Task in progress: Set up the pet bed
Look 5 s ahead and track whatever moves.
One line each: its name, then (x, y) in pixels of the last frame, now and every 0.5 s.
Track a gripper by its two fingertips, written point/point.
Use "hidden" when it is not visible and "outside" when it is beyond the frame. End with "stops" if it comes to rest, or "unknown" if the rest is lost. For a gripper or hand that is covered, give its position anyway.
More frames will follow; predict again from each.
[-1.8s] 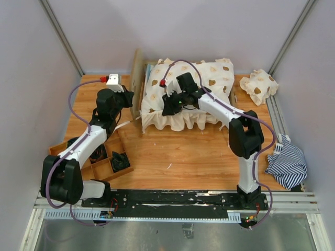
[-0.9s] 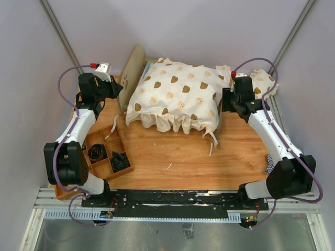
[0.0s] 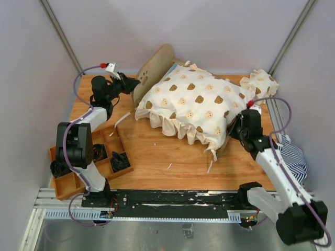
wooden pet bed frame: (183, 100) (172, 101) (173, 102) (173, 102) (173, 102) (175, 101) (183, 96) (189, 92) stops
large cream bear-print cushion with ties: (193, 106) (179, 108) (174, 109) (174, 109) (174, 109) (175, 108) (181, 101) (186, 95) stops
robot's left gripper: (138, 80)/(139, 81) (122, 63)/(135, 60) (119, 94)/(130, 87) (134, 109)/(146, 106) (168, 137)/(179, 144) (187, 154)/(194, 161) (171, 139)/(178, 142) (160, 126)/(169, 128) (152, 122)/(163, 119) (154, 135)/(164, 127) (166, 132)/(175, 122)
robot's right gripper: (228, 129)/(231, 130) (199, 139)/(204, 141) (197, 132)/(210, 128) (228, 106)/(240, 109) (230, 110)/(237, 113) (235, 118)/(241, 120) (232, 133)/(237, 135) (205, 149)/(210, 150) (196, 142)/(207, 139) (227, 98)/(241, 100) (221, 89)/(229, 95)

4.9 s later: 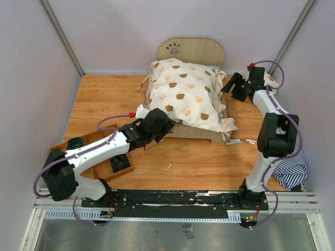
wooden pet bed frame: (189, 92) (189, 92) (189, 93) (189, 93) (189, 93) (189, 93) (189, 93) (193, 95) (193, 100) (191, 106) (186, 108)
large cream bear-print cushion with ties: (186, 95) (186, 95) (186, 95) (186, 96) (186, 96) (185, 96) (185, 96) (186, 99) (183, 103) (177, 109) (168, 111)
robot's left gripper: (166, 131)/(174, 122) (169, 134)/(174, 125) (166, 133)/(169, 126) (153, 142)/(157, 134) (158, 136)/(168, 126) (160, 135)/(171, 127) (157, 138)/(168, 131) (149, 139)/(159, 130) (137, 131)/(148, 123) (127, 99)/(138, 89) (120, 122)/(131, 114)
robot's right gripper: (222, 90)/(231, 96) (221, 92)/(224, 93) (221, 94)/(223, 94) (221, 92)/(228, 92) (220, 76)/(230, 80) (215, 81)/(220, 88) (213, 79)/(214, 84) (218, 79)/(220, 84) (224, 96)/(227, 102) (209, 114)/(213, 121) (205, 119)/(212, 126)

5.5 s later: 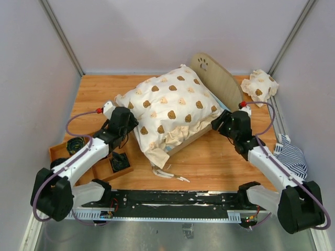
wooden pet bed frame: (187, 109) (189, 99) (189, 96) stops
large cream bear-print cushion with ties: (169, 111) (172, 100) (172, 98) (176, 96) (180, 95) (181, 95) (181, 95) (181, 94) (181, 91) stops
robot's left gripper: (127, 124)/(135, 118) (130, 99)/(138, 93) (126, 102)/(138, 97) (133, 116)/(145, 115) (135, 123)/(146, 122) (138, 130)/(147, 131) (135, 129)/(144, 131) (137, 129)/(146, 131) (142, 128)/(149, 131) (156, 132)/(160, 137) (160, 132)/(164, 137)
robot's right gripper: (213, 122)/(222, 126) (213, 116)/(223, 115) (213, 108)/(221, 106) (230, 97)/(231, 97) (229, 93)/(240, 91) (193, 118)/(202, 115) (162, 138)/(171, 134) (157, 137)/(163, 133) (170, 120)/(170, 120) stops

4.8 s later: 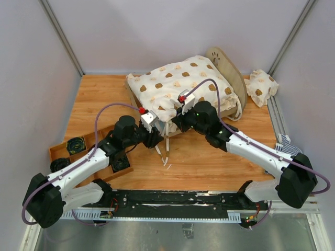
robot's left gripper: (160, 133)/(164, 138) (162, 133)/(165, 136) (164, 134)/(164, 134) (161, 110)/(161, 110) (157, 108)/(157, 108) (154, 107)/(154, 107) (152, 107)/(152, 107) (156, 125)/(156, 125) (151, 125)/(151, 125) (149, 126)/(149, 126) (148, 125)/(148, 125)
robot's right gripper: (172, 119)/(172, 119) (173, 117)/(173, 117) (173, 118)/(173, 118) (176, 117)/(176, 117) (175, 116)/(175, 116) (175, 116)/(175, 116) (174, 117)/(174, 117) (173, 119)/(174, 119) (170, 117)/(171, 116) (177, 125)/(185, 121) (161, 154)/(166, 149)

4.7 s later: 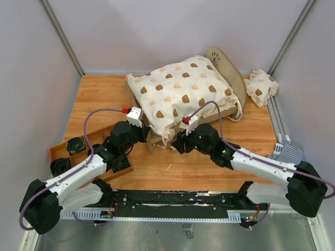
robot's left gripper: (150, 127)/(150, 127) (148, 125)/(148, 125) (144, 120)/(144, 120) (144, 118)/(144, 118) (140, 118)/(145, 118) (133, 123)/(143, 122) (135, 144)/(143, 141) (144, 157)/(149, 151) (147, 155)/(150, 150) stops
robot's right gripper: (172, 143)/(178, 138) (155, 152)/(159, 148) (149, 144)/(153, 141) (151, 143)/(155, 140) (155, 147)/(155, 147) (157, 158)/(158, 157) (152, 153)/(152, 153) (151, 150)/(151, 150) (150, 152)/(150, 152) (152, 156)/(152, 156) (153, 154)/(153, 154)

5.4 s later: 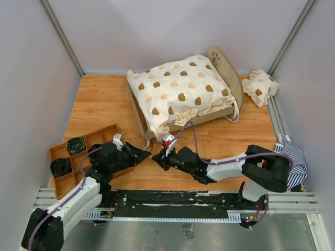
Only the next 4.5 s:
robot's left gripper: (150, 153)/(150, 153) (149, 155)/(149, 155) (149, 157)/(149, 157) (150, 156)/(150, 156) (152, 155)/(152, 155) (152, 155)/(152, 155) (153, 155)/(153, 155) (154, 149)/(154, 149) (155, 145)/(155, 145) (155, 142)/(155, 142)
robot's right gripper: (152, 158)/(152, 157) (163, 148)/(171, 142) (169, 147)/(170, 147) (145, 135)/(145, 135) (139, 139)/(139, 139) (139, 125)/(139, 125) (140, 136)/(140, 136) (156, 145)/(159, 138) (164, 163)/(164, 155) (151, 162)/(148, 156)

